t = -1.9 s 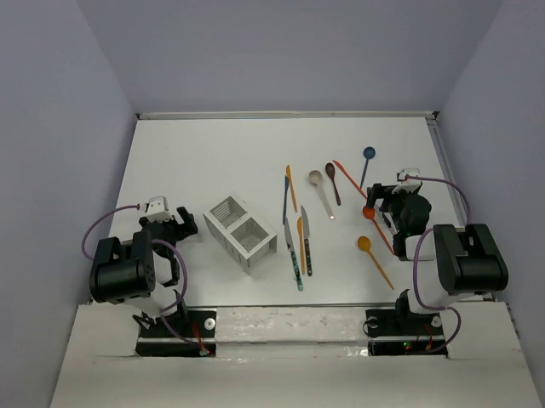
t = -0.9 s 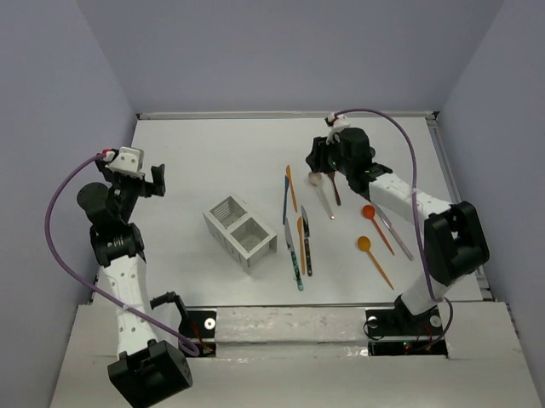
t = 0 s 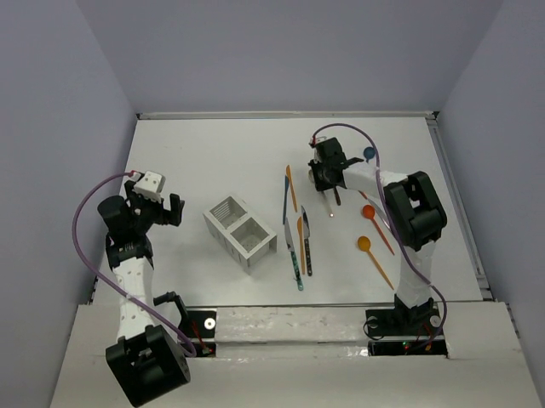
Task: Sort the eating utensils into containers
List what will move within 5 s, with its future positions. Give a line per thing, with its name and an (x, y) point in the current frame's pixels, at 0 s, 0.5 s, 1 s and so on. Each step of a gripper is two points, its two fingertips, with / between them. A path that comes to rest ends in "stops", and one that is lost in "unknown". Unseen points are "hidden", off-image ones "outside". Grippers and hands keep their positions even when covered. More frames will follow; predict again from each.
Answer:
beige spoon: (321, 190) (304, 173) (246, 191) (214, 205) (218, 212) stops
dark brown wooden spoon: (333, 182) (333, 182) (333, 182) (333, 182) (333, 182) (333, 182) (331, 182) (329, 183) (264, 154) (231, 179) (222, 194)
robot's right gripper: (317, 186)/(319, 186) (299, 166)/(301, 165) (204, 186)/(206, 184) (202, 198)/(206, 192) (226, 175)/(241, 162) (316, 176)/(335, 173) (325, 187)/(340, 183) (329, 184)/(329, 184) (275, 145)/(275, 145) (230, 188)/(230, 188) (220, 196)/(220, 196)

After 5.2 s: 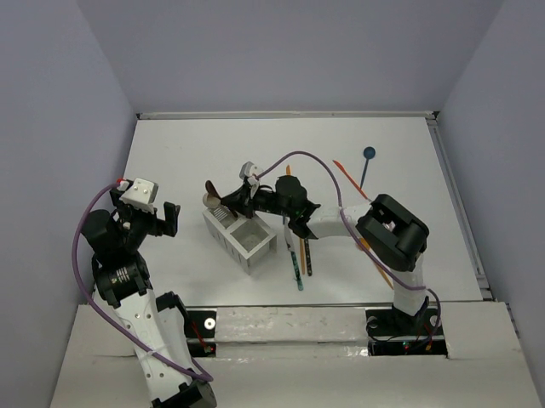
dark brown wooden spoon: (220, 198) (227, 206) stops
red-orange plastic spoon: hidden (377, 227) (377, 227) (377, 228) (376, 231) (372, 232) (322, 200) (249, 174) (234, 194) (218, 215) (217, 216)
robot's left gripper: (146, 195)/(179, 205) (146, 195)/(179, 205) (146, 195)/(179, 205) (149, 195)/(181, 206) (150, 195)/(181, 206) (150, 195)/(181, 206) (150, 195)/(181, 206) (147, 195)/(179, 205) (151, 188)/(183, 199) (162, 186)/(192, 201) (157, 188)/(188, 201)
robot's right gripper: (220, 201)/(220, 201) (223, 207)/(228, 192) (316, 149)/(336, 142) (364, 220)/(378, 220) (367, 228)/(380, 228) (370, 228)/(370, 228) (346, 183)/(346, 183) (228, 170)/(228, 170) (216, 188)/(216, 188) (226, 204)/(238, 191) (335, 200)/(360, 189)

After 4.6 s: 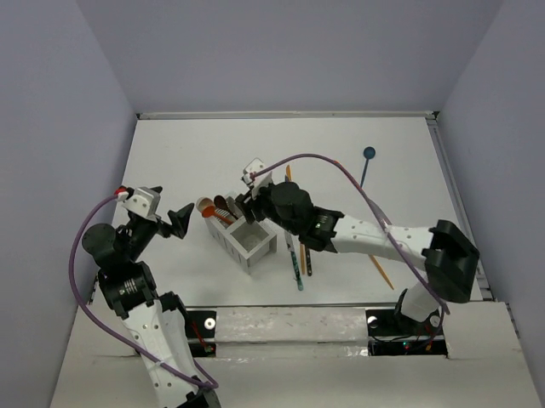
yellow-orange plastic spoon: (374, 259) (374, 259) (374, 259) (377, 258) (367, 240) (306, 207) (228, 176) (222, 193) (222, 207) stops
robot's left gripper: (161, 186)/(192, 201) (156, 188)/(188, 201) (156, 190)/(187, 202) (155, 190)/(187, 202) (154, 190)/(186, 202) (153, 190)/(185, 201) (148, 161)/(174, 170) (158, 171)/(183, 179) (162, 174)/(187, 183) stops
robot's right gripper: (235, 200)/(248, 187) (341, 209)/(365, 195) (375, 262)/(389, 244) (371, 265)/(383, 251) (373, 255)/(373, 255) (310, 153)/(310, 153) (224, 183)/(225, 183) (220, 197)/(220, 196) (225, 204)/(236, 189) (364, 120)/(383, 123) (357, 156)/(372, 160)

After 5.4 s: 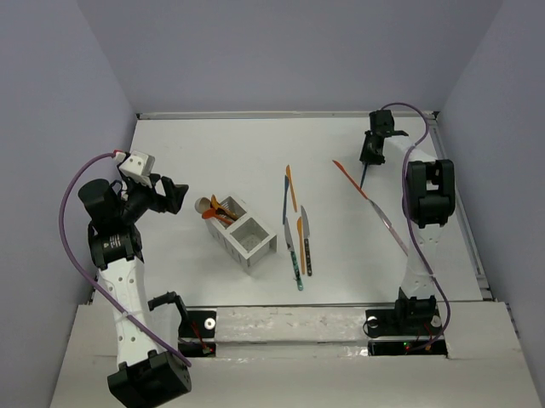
blue plastic spoon: (367, 165) (334, 173) (251, 186) (211, 198) (214, 211) (217, 216) stops
pink-handled steel knife: (391, 229) (391, 229) (391, 229) (391, 229) (391, 229) (391, 229) (391, 229) (391, 229) (392, 229) (391, 220) (355, 160)
robot's right gripper: (365, 162)/(369, 163) (372, 146)/(372, 146) (236, 155)/(236, 155) (207, 192)/(207, 192) (210, 206)/(211, 203) (213, 196)/(225, 179) (351, 151)/(373, 148) (379, 218)/(400, 214) (387, 237)/(405, 233) (399, 235)/(401, 234) (399, 204)/(401, 203)

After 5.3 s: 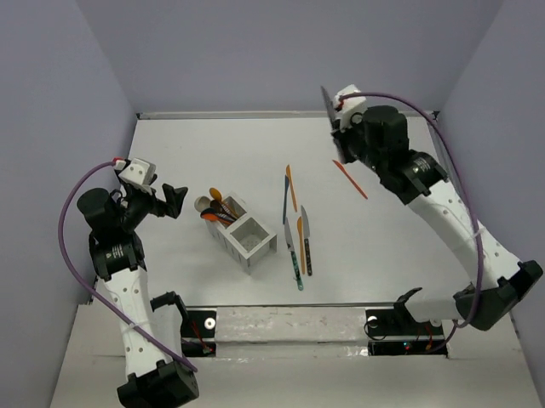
pink-handled steel knife: (333, 124) (232, 212) (229, 224) (230, 234) stops
red-orange plastic knife: (350, 178) (350, 178) (350, 178) (350, 178) (350, 178) (350, 178) (351, 180) (281, 164) (239, 209) (230, 224) (235, 233)
robot's left gripper: (157, 174)/(186, 187) (145, 175)/(175, 183) stops
robot's right gripper: (338, 137)/(340, 136) (233, 216)/(233, 214) (236, 233)/(237, 232) (242, 233)/(247, 215) (333, 136)/(359, 129) (342, 185)/(359, 179) (353, 181)/(353, 181) (282, 149)/(282, 149) (236, 222)/(236, 222) (238, 233)/(238, 233) (236, 215)/(246, 198)

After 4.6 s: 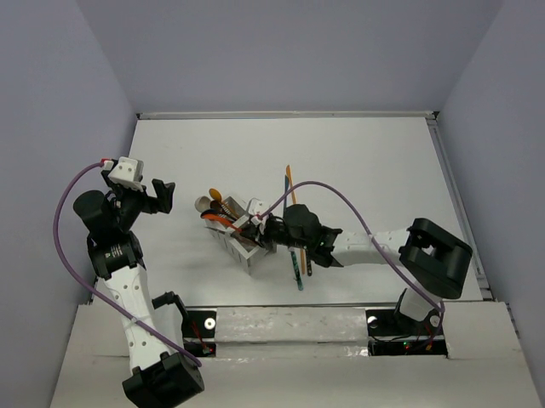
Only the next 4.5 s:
red-orange plastic knife: (229, 225) (237, 235) stops
yellow-orange plastic knife: (291, 188) (291, 188) (291, 188) (291, 188) (294, 188) (297, 169) (289, 158) (258, 198) (237, 227) (238, 232)
robot's left gripper: (142, 175)/(173, 182) (141, 175)/(173, 182) (126, 185)/(157, 183) (110, 180)/(144, 176) (110, 181)/(144, 176) (112, 180)/(146, 176) (113, 179)/(147, 176) (115, 178)/(150, 176) stops
robot's right gripper: (238, 235)/(239, 231) (244, 188)/(258, 173) (295, 181)/(306, 177) (289, 183)/(296, 181) (293, 184)/(295, 184) (302, 175)/(302, 175) (253, 157)/(253, 157) (233, 214)/(233, 214) (238, 230)/(241, 222) (274, 185)/(294, 177)

